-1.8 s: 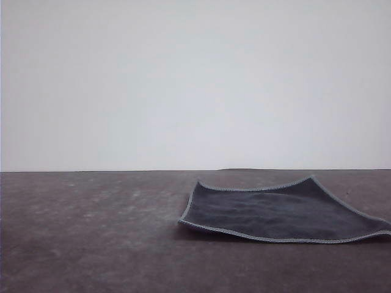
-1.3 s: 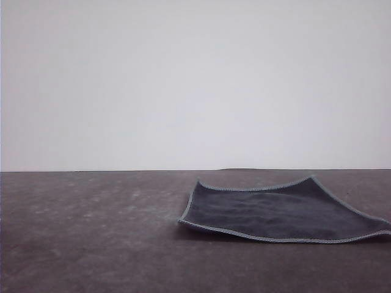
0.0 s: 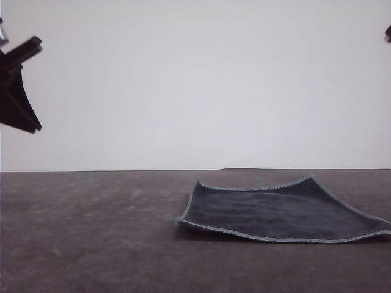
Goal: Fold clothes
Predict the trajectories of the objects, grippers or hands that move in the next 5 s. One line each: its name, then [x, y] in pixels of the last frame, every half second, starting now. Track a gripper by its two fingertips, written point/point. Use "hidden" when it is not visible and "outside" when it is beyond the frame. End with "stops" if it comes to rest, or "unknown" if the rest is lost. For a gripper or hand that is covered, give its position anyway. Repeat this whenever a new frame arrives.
purple and gray cloth: [278, 212] [278, 212] [278, 212] [278, 212] [278, 212] [278, 212] [278, 212] [278, 214] [277, 207] [277, 201] [276, 194]
robot's left gripper: [36, 127]/[38, 126] [33, 139]/[55, 126] [91, 136]/[109, 121] [169, 159]/[184, 147] [195, 185]/[210, 173] [201, 188]/[217, 177] [204, 186]/[207, 184] [211, 197]/[211, 197] [205, 187]/[205, 187] [202, 170]/[202, 170] [196, 171]/[196, 171]
robot's right gripper: outside [370, 120]/outside [345, 128]/[378, 142] [312, 161]/[339, 178] [298, 176]/[322, 193] [284, 175]/[306, 192] [292, 182]/[301, 188] [299, 187]/[299, 187] [303, 180]/[303, 180] [314, 163]/[314, 163] [328, 163]/[328, 164]

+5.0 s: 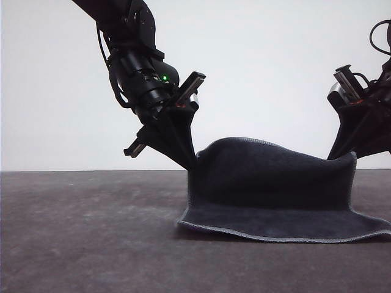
purple and gray cloth: [276, 193] [280, 204] [283, 214] [285, 218] [285, 218] [285, 218] [285, 218] [285, 218] [281, 215] [257, 208] [242, 205]
robot's left gripper: [196, 171]/[196, 171] [187, 169]/[187, 169] [185, 171]/[190, 166] [161, 152]/[170, 145] [108, 85]/[117, 81] [14, 126]/[27, 123] outside/[7, 76] outside/[4, 62] stops
robot's right gripper: [328, 163]/[328, 164] [346, 167]/[348, 169] [327, 149]/[357, 185] [331, 99]/[359, 135] outside outside [360, 191]/outside [333, 193]/[356, 218] [345, 213]/[346, 214] [269, 188]/[269, 189] [230, 180]/[230, 181]

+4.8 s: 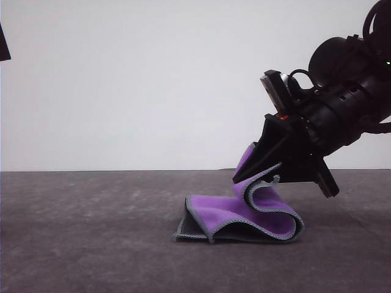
purple and gray cloth: [243, 204] [241, 206] [238, 209] stops
robot's left gripper: outside/[4, 62] outside/[4, 62] outside/[4, 62] outside/[8, 62] outside outside outside outside outside outside outside
robot's right gripper: [235, 181]/[235, 181] [214, 162]/[229, 188] [207, 146]/[223, 179] [206, 110]/[215, 148] [347, 104]/[372, 122] outside stops

